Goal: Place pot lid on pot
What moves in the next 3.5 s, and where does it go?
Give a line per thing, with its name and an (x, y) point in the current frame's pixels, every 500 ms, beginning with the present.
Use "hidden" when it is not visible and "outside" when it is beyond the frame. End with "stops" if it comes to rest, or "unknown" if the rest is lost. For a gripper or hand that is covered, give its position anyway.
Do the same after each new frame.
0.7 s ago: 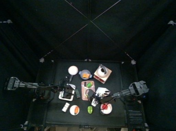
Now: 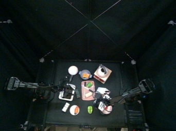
robot's right gripper: (102, 105) (107, 107) stops

